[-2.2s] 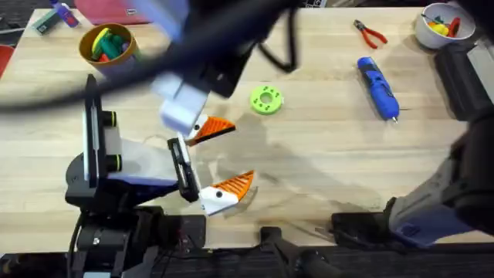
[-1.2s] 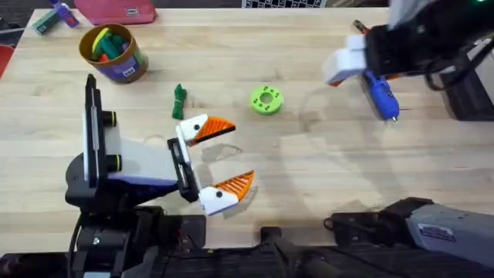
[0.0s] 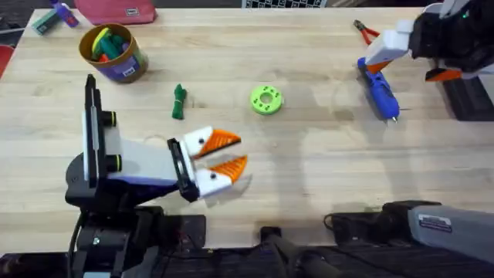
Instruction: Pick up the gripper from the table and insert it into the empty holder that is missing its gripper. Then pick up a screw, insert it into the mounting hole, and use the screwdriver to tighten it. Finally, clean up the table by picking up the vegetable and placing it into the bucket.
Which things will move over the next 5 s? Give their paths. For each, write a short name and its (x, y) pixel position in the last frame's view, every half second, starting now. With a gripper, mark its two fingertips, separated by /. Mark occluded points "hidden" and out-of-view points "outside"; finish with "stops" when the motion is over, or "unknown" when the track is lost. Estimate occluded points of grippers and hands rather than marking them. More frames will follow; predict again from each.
blue electric screwdriver: (378, 88) (378, 88) (378, 88) (378, 88) (378, 89) (377, 80) (382, 29) (356, 16) (322, 14) (230, 21) (176, 56)
right gripper: (369, 73)/(425, 80) (368, 67)/(419, 67) (366, 65)/(410, 63) (366, 73)/(399, 70) (365, 80)/(388, 78) (364, 70)/(385, 68) outside outside outside outside (137, 22)/(158, 3)

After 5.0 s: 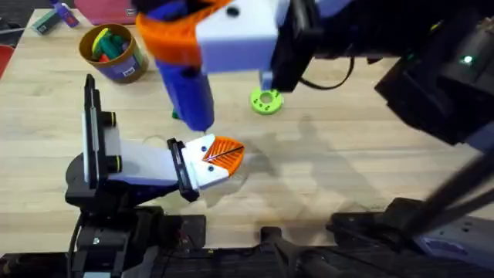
blue electric screwdriver: (176, 56) (161, 67) (154, 76) (158, 82) (161, 81) (163, 81) (164, 82) (161, 69) (157, 54) (210, 55) (316, 81)
right gripper: (137, 22)/(158, 3) (137, 70)/(152, 31) (132, 90)/(145, 41) (140, 98)/(153, 51) (144, 95)/(157, 50) (146, 94)/(159, 50) (148, 94)/(160, 51) (141, 81)/(157, 35) (133, 65)/(154, 14) (169, 44)/(192, 12) (287, 83)/(303, 52)

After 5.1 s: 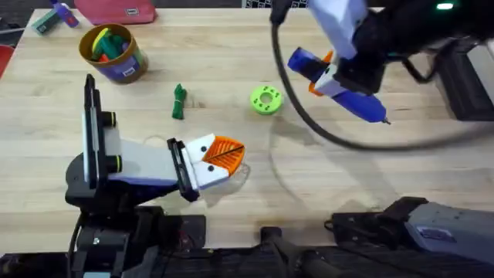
blue electric screwdriver: (337, 86) (328, 96) (327, 101) stops
green toy vegetable: (179, 102) (179, 102) (179, 102) (179, 102) (179, 102) (179, 102) (179, 102) (179, 102) (179, 102) (174, 96) (154, 74)
left gripper: (244, 146)/(245, 148) (244, 146)/(245, 148) (244, 146)/(245, 148) (235, 127)/(254, 171) (224, 114)/(249, 150) (176, 75)/(220, 98) (140, 66)/(190, 77) (142, 84)/(186, 89) (158, 101)/(195, 105) (162, 98)/(187, 102) (149, 73)/(162, 76)
right gripper: (311, 90)/(326, 60) (306, 100)/(317, 83) (306, 112)/(316, 90) (303, 102)/(327, 68) (331, 53)/(378, 23) (347, 80)/(400, 52) (337, 113)/(384, 91) (332, 119)/(377, 100) stops

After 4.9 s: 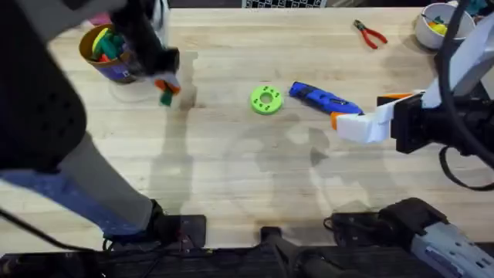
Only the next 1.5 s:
green toy vegetable: (168, 88) (99, 15) (110, 36) (116, 40)
left gripper: (164, 89)/(176, 92) (91, 8)/(108, 10) (101, 30)/(116, 31) (85, 35)/(127, 25)

